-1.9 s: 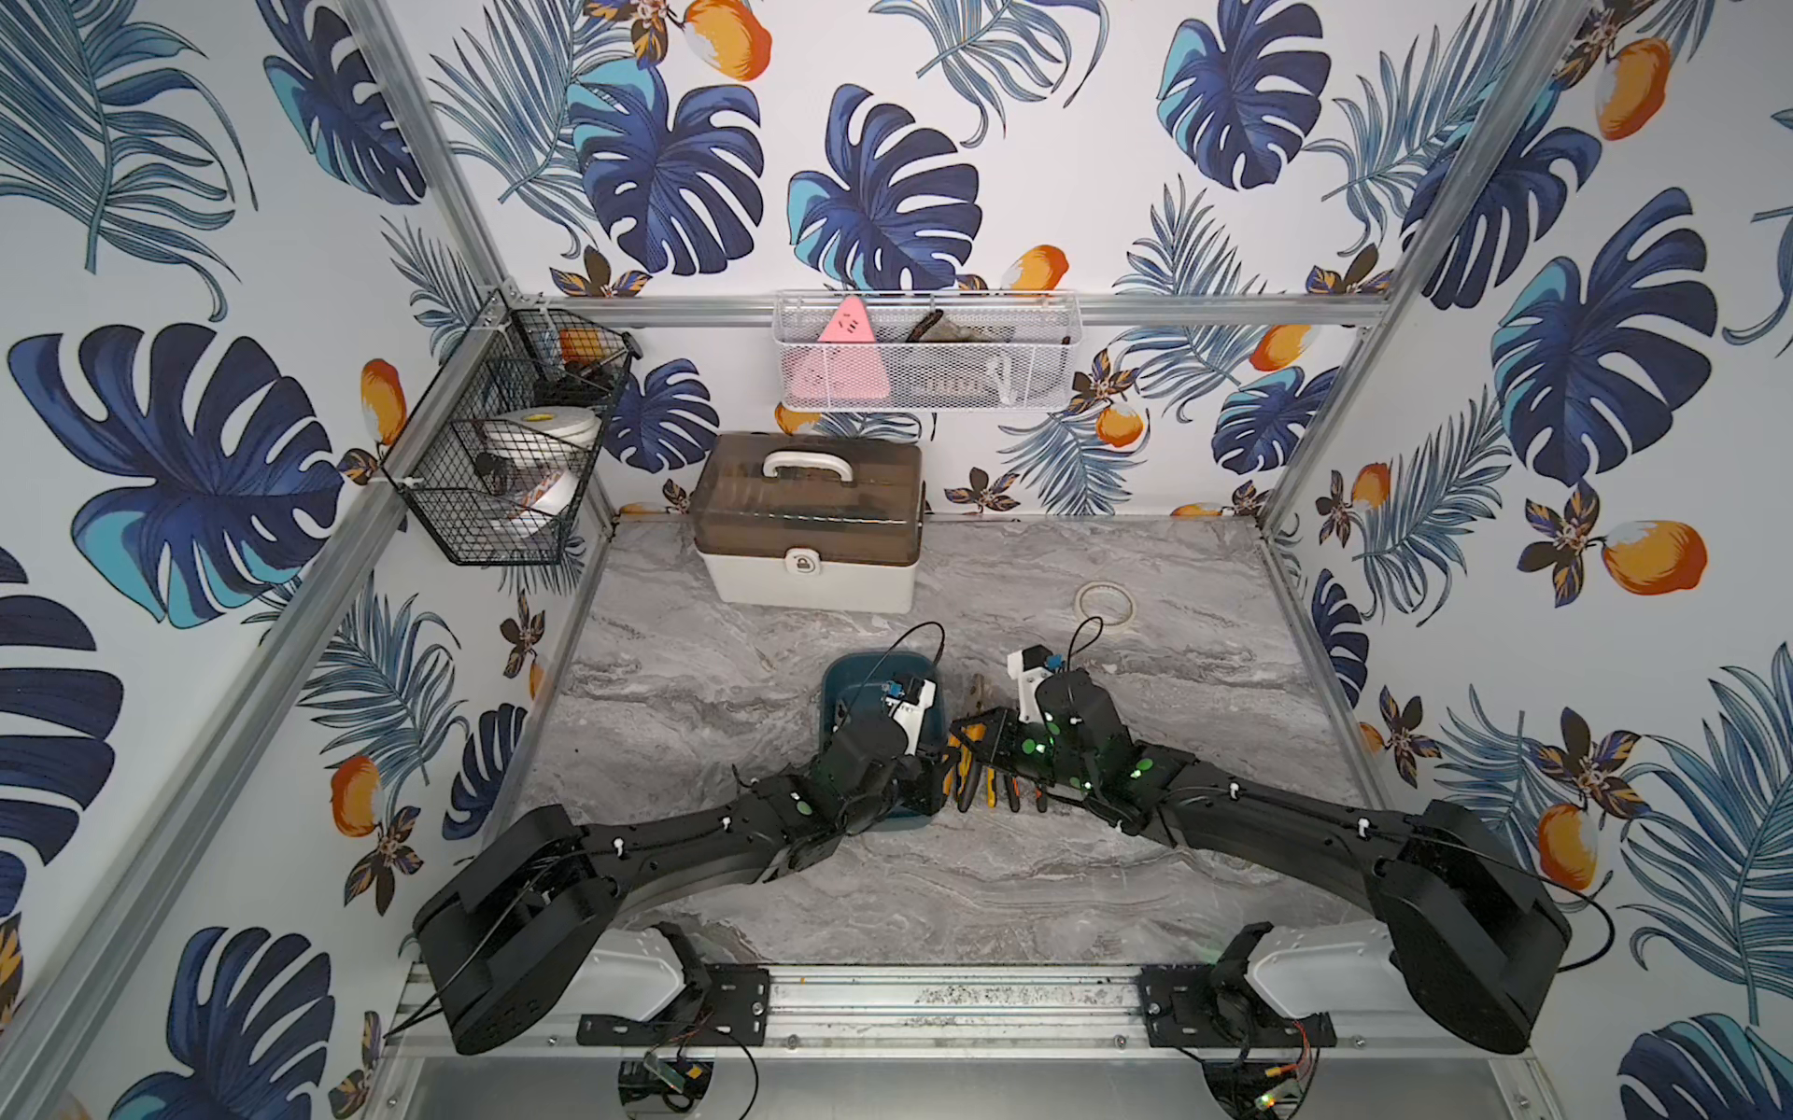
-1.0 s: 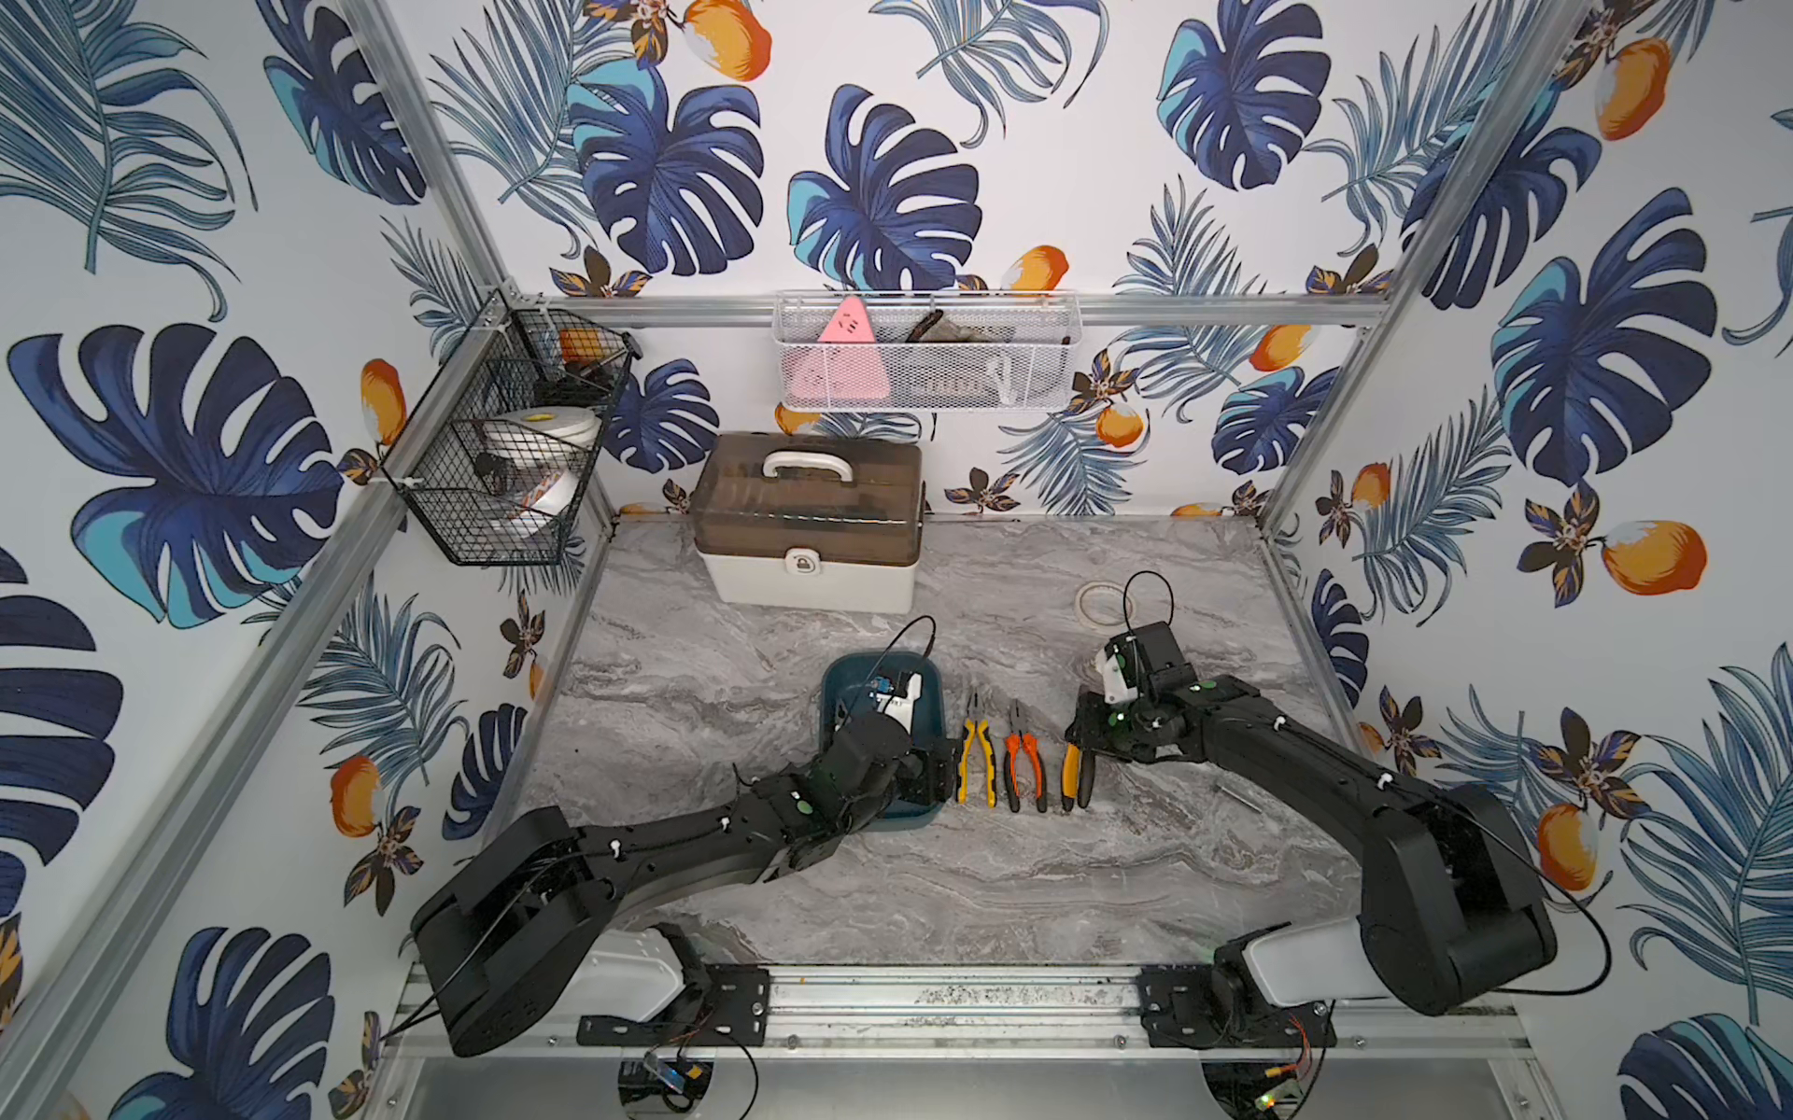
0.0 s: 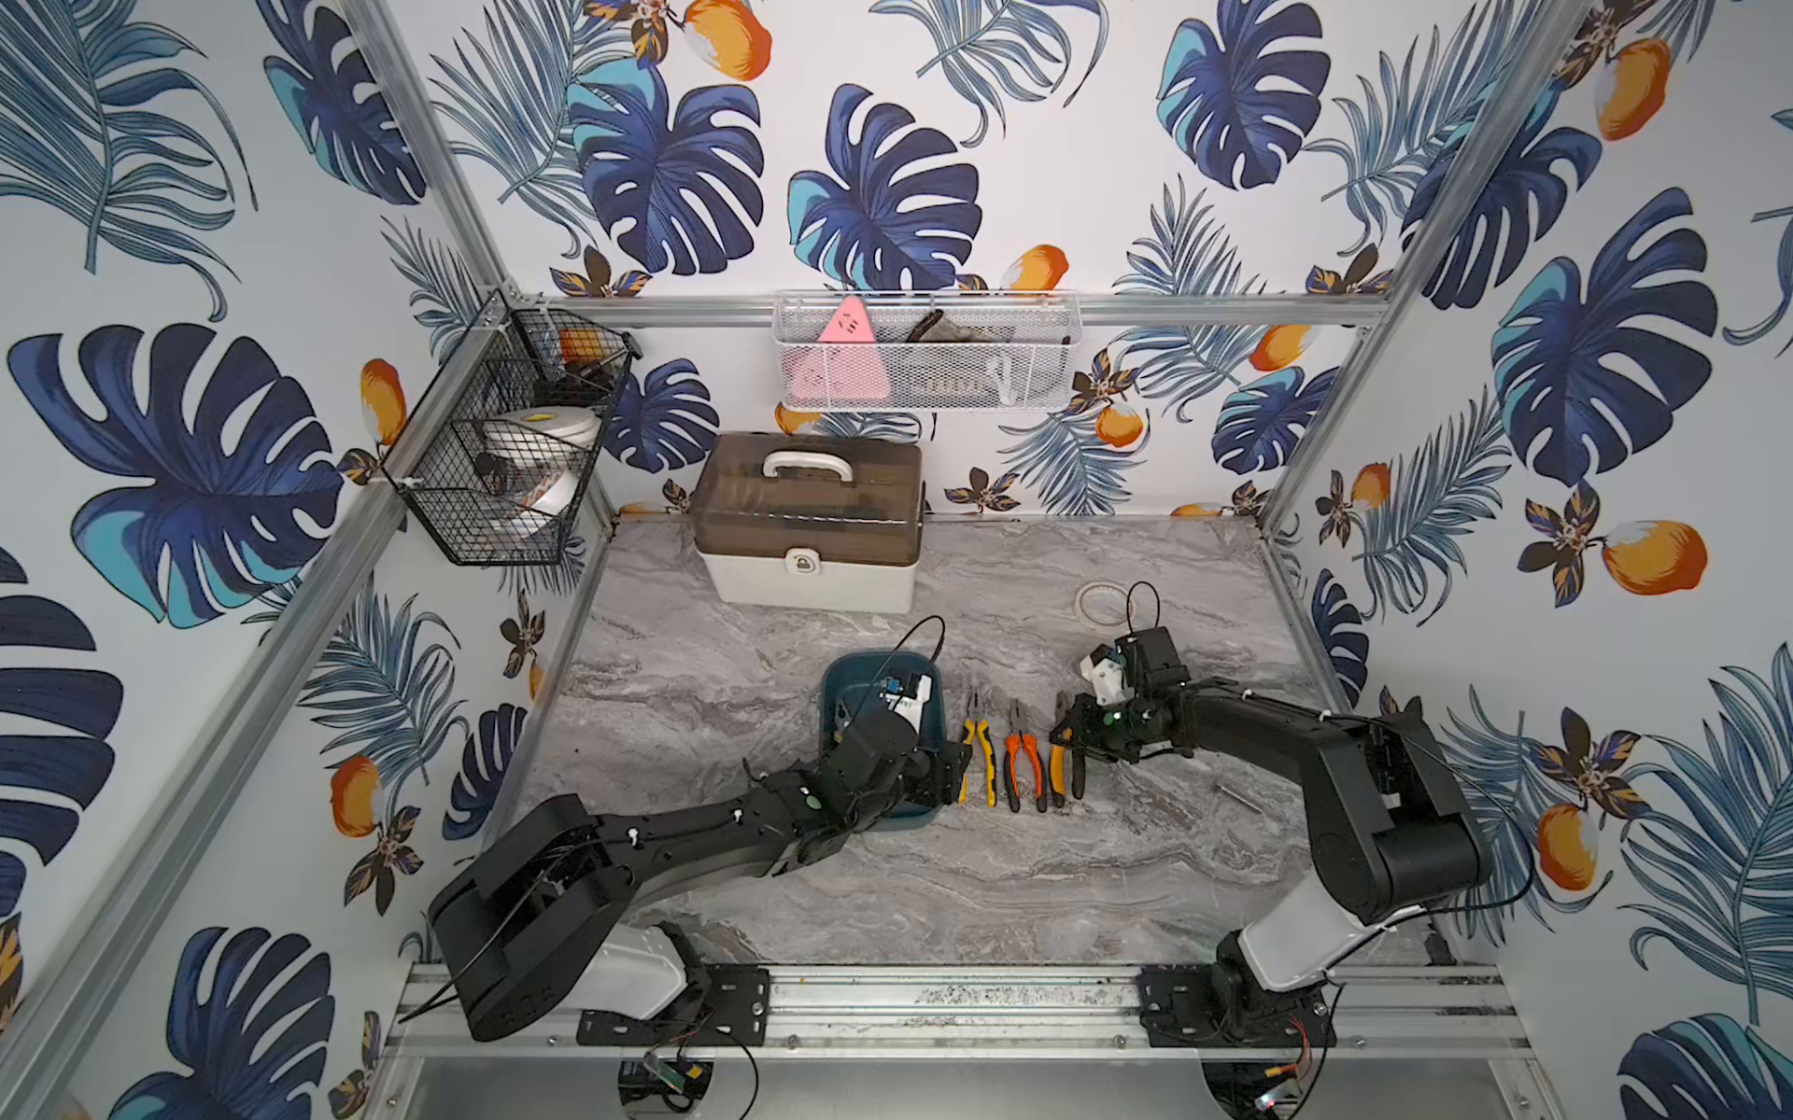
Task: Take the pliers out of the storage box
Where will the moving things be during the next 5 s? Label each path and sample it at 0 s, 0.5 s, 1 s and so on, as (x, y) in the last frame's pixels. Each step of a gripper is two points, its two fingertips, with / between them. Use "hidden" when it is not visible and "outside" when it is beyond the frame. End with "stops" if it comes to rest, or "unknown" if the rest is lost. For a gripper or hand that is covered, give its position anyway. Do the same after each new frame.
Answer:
robot's left gripper: (924, 741)/(971, 751) (927, 741)/(974, 752) (927, 740)/(974, 751) (928, 740)/(975, 751) (927, 741)/(975, 753) (924, 739)/(971, 750) (894, 721)/(944, 727) (880, 726)/(914, 730) (873, 746)/(896, 748) stops
robot's right gripper: (1053, 738)/(1065, 742) (1056, 735)/(1089, 747) (1051, 724)/(1088, 738) (1057, 736)/(1095, 751) (1047, 740)/(1085, 754) (1051, 728)/(1092, 740) (1042, 725)/(1087, 726) (1053, 722)/(1100, 725) (1049, 721)/(1096, 724) stops

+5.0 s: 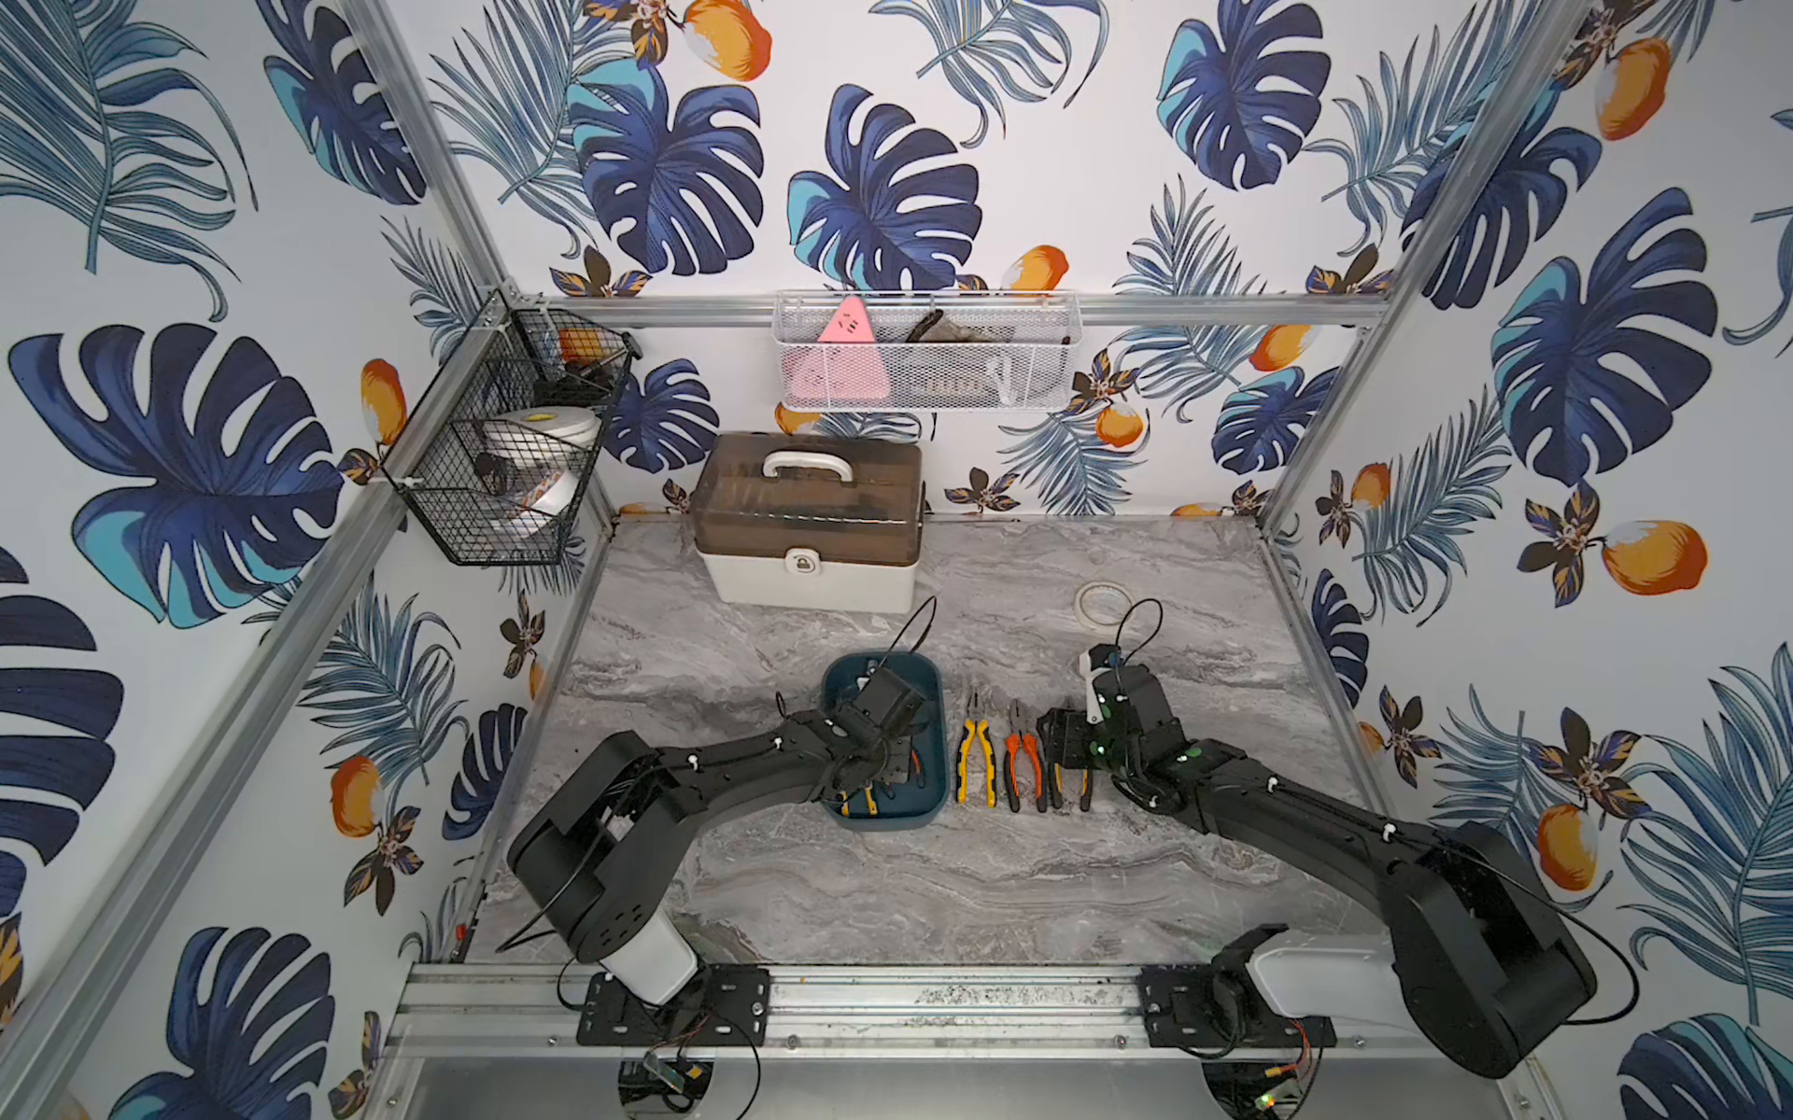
orange needle-nose pliers: (908, 742) (923, 692) (947, 744) (954, 742) (955, 742) (951, 742) (940, 735) (953, 722) (970, 693) (980, 652) (974, 644)
robot's left gripper: (879, 748)/(888, 749) (907, 692)/(917, 693) (932, 736)/(941, 739) (942, 744)/(951, 748) (943, 743)/(952, 746) (938, 744)/(947, 747) (923, 739)/(953, 750) (905, 723)/(949, 736) stops
robot's right gripper: (1039, 724)/(1084, 727) (1041, 723)/(1087, 726) (1043, 715)/(1091, 719) (968, 731)/(997, 744) (947, 733)/(967, 743) (940, 729)/(946, 732) (936, 723)/(946, 727) (949, 711)/(959, 715) (1015, 634)/(1026, 640) (987, 622)/(998, 627) (967, 632)/(977, 637)

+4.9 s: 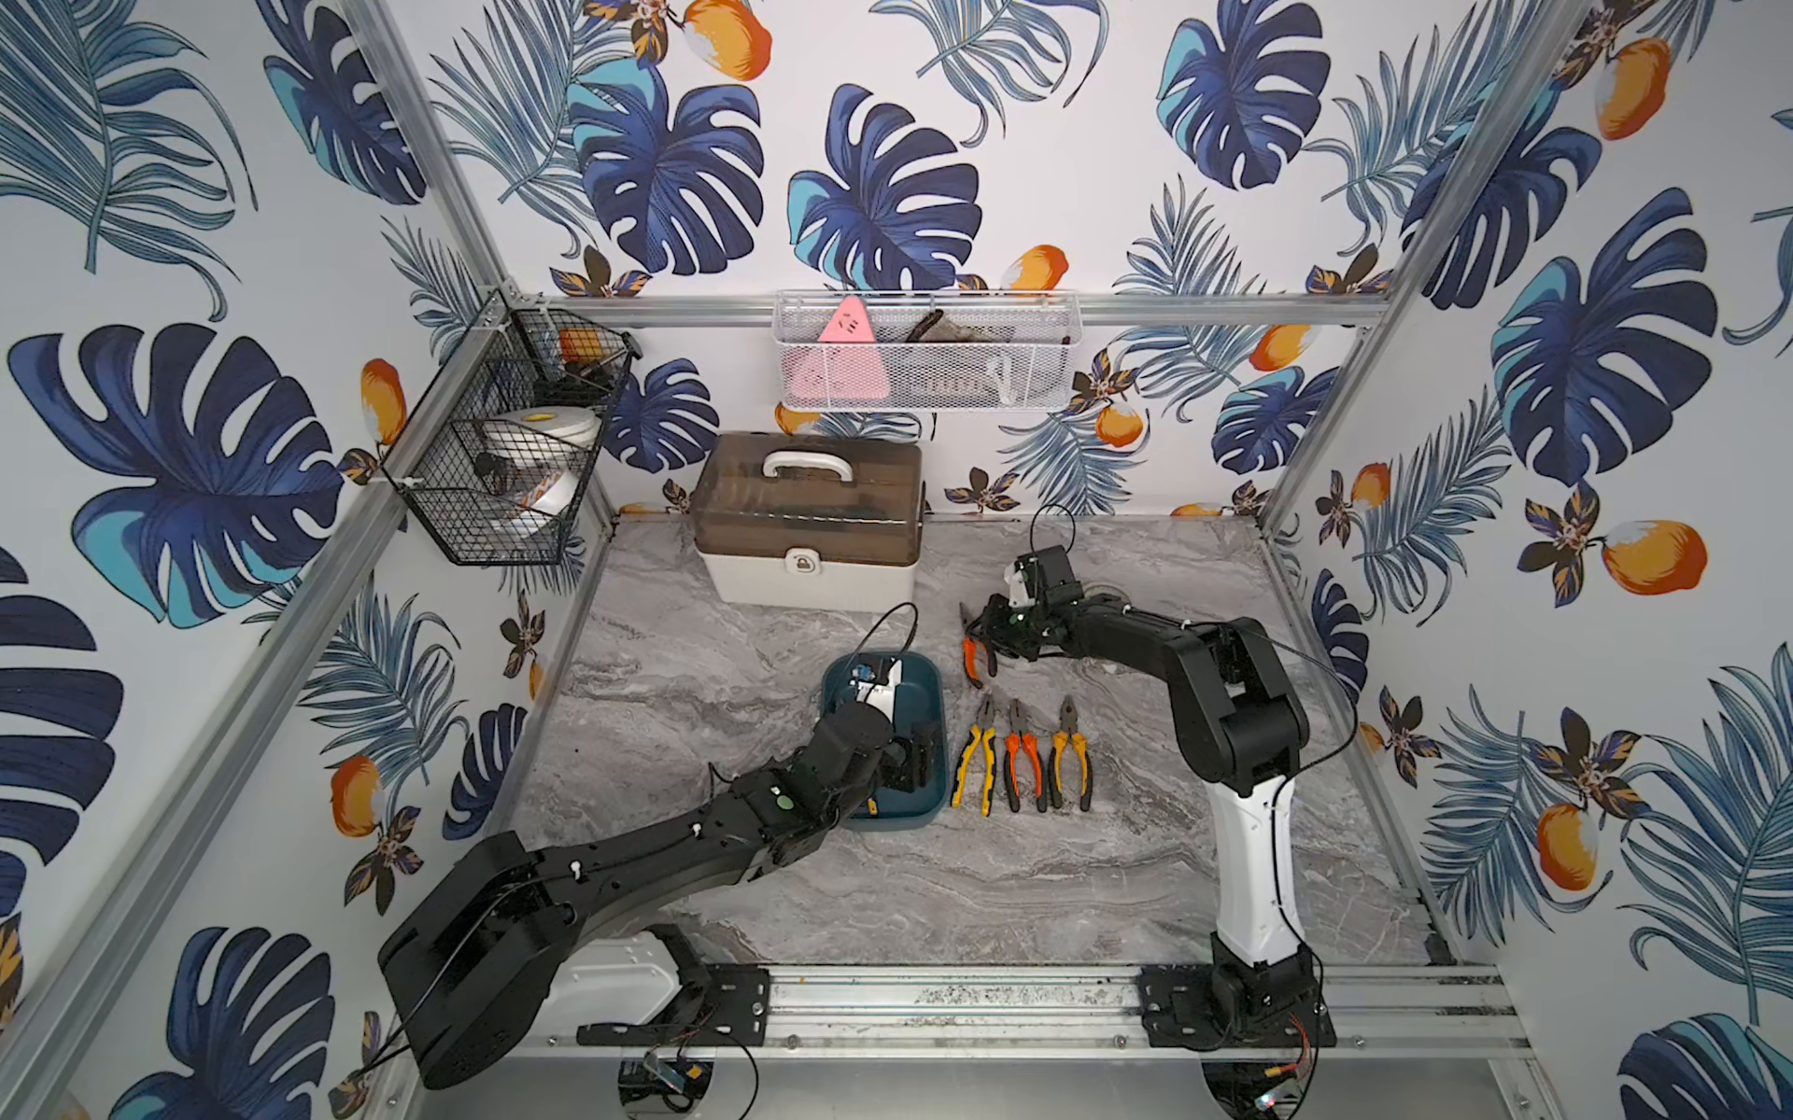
yellow and black combination pliers: (857, 770) (857, 770) (857, 770) (857, 770) (857, 770) (857, 770) (857, 770) (857, 770) hidden hidden (897, 722)
robot's left gripper: (894, 718)/(940, 727) (895, 717)/(941, 727) (896, 717)/(942, 726) (896, 717)/(943, 726) (884, 712)/(928, 718) (872, 720)/(912, 722) (856, 755)/(890, 752) (850, 775)/(881, 773) (862, 767)/(865, 767) (877, 728)/(888, 730) (901, 745)/(910, 748)
robot's right gripper: (969, 633)/(978, 639) (966, 628)/(974, 635) (972, 629)/(987, 641) (968, 623)/(994, 640) (969, 621)/(1003, 636) (1019, 709)/(1063, 711) (1022, 694)/(1065, 697) (1020, 692)/(1062, 696) (1020, 694)/(1054, 697) stops

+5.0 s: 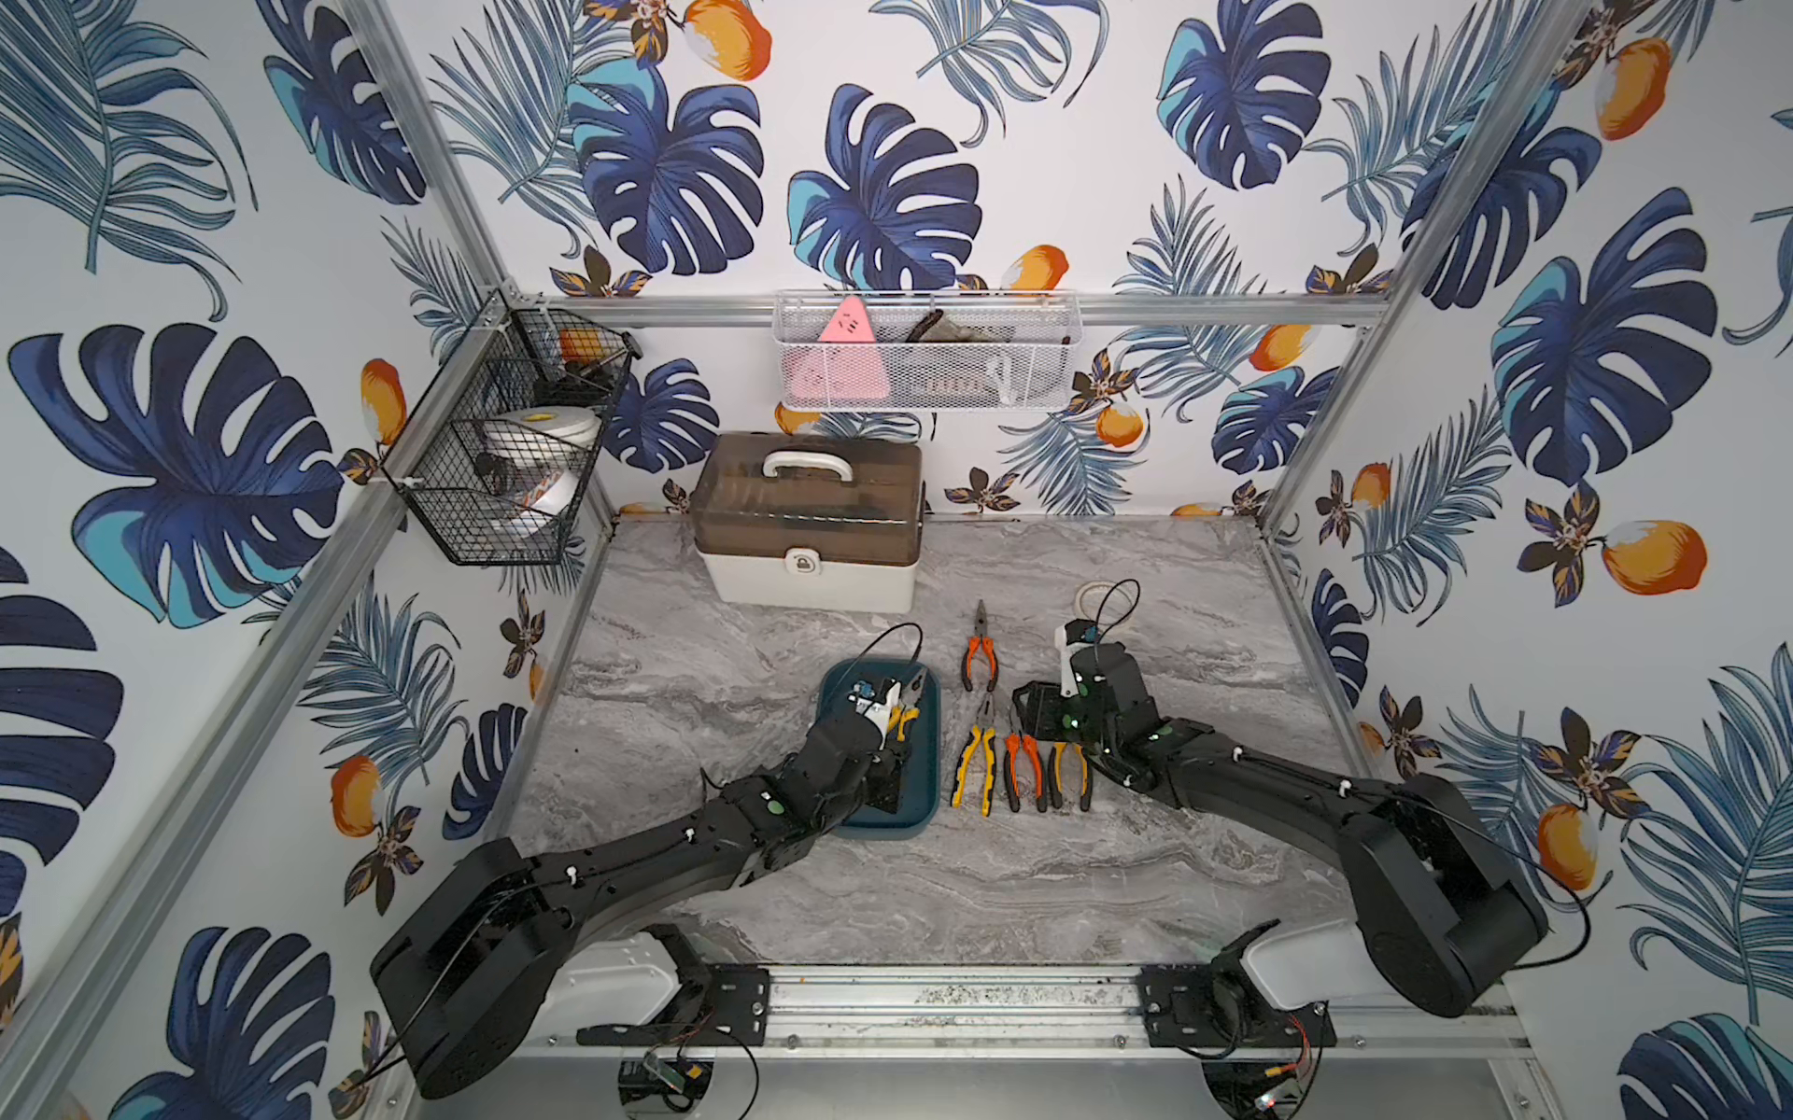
yellow and black combination pliers: (896, 722) (899, 720) (898, 718) (895, 715) (888, 708) (921, 690) (1023, 627) (1028, 619) (1034, 626) stops
robot's left gripper: (900, 745)/(909, 748) (905, 742)/(914, 745) (904, 745)/(913, 748) (905, 741)/(914, 745) (874, 727)/(906, 736) (846, 717)/(890, 724) stops
robot's right gripper: (1014, 695)/(1046, 698) (931, 734)/(955, 745) (893, 713)/(911, 722) (889, 713)/(899, 718) (880, 706)/(888, 708) (917, 683)/(927, 685) (1033, 616)/(1044, 620) (1029, 608)/(1041, 612) (1016, 589)/(1027, 592) (1030, 626)/(1040, 628) (1021, 630)/(1028, 636)

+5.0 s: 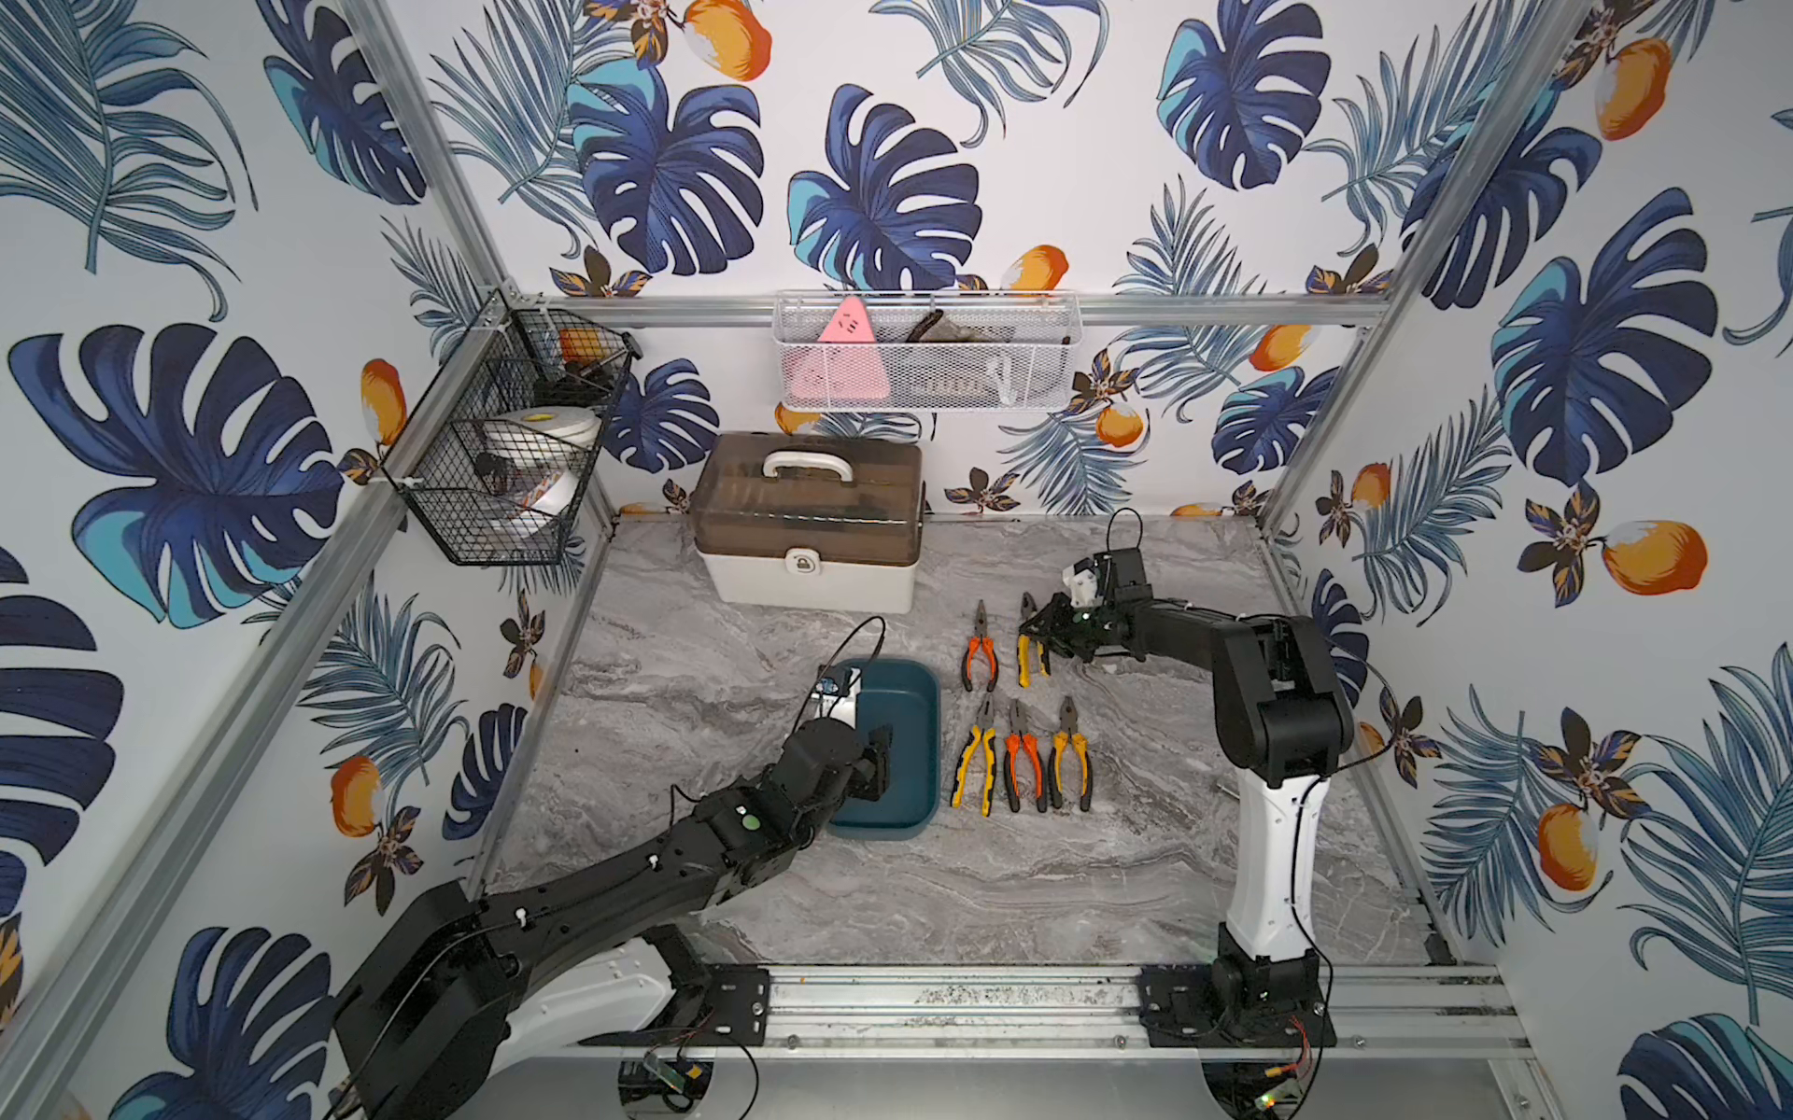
robot's left gripper: (849, 723)/(891, 730) (849, 723)/(891, 730) (849, 722)/(891, 729) (849, 723)/(892, 730) (848, 722)/(892, 729) (833, 720)/(903, 732) (834, 719)/(904, 731) (842, 721)/(911, 736) (847, 719)/(916, 735) (857, 725)/(924, 745) (728, 664)/(804, 664)
robot's right gripper: (1021, 630)/(1028, 636) (1016, 633)/(1022, 640) (1005, 634)/(1011, 640) (1001, 625)/(1020, 643) (1008, 622)/(1034, 642) (1006, 609)/(1053, 635) (975, 625)/(1044, 614) (1053, 665)/(1121, 656) (1111, 677)/(1182, 677) stops

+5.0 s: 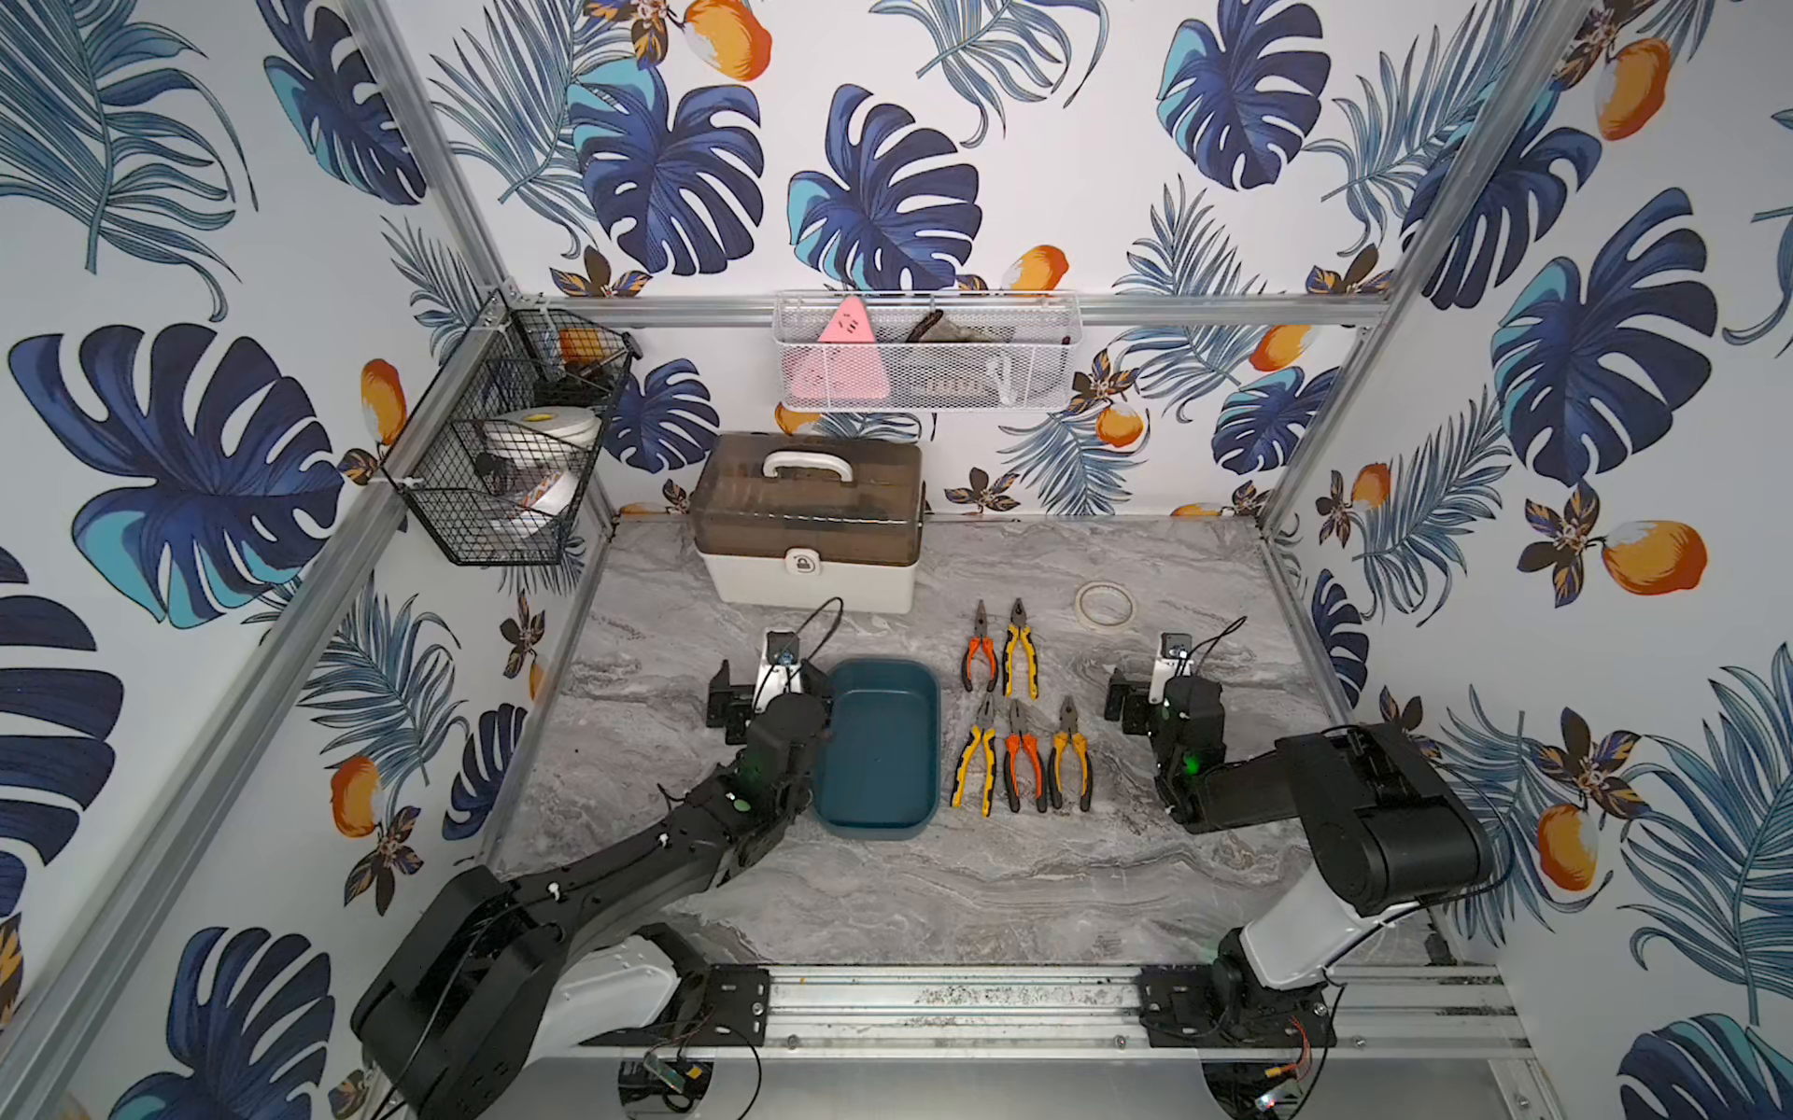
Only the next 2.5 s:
robot's left gripper: (728, 664)/(804, 664) (682, 703)/(752, 702) (677, 675)/(751, 671) (686, 675)/(754, 669) (708, 673)/(776, 672) (708, 674)/(775, 674)

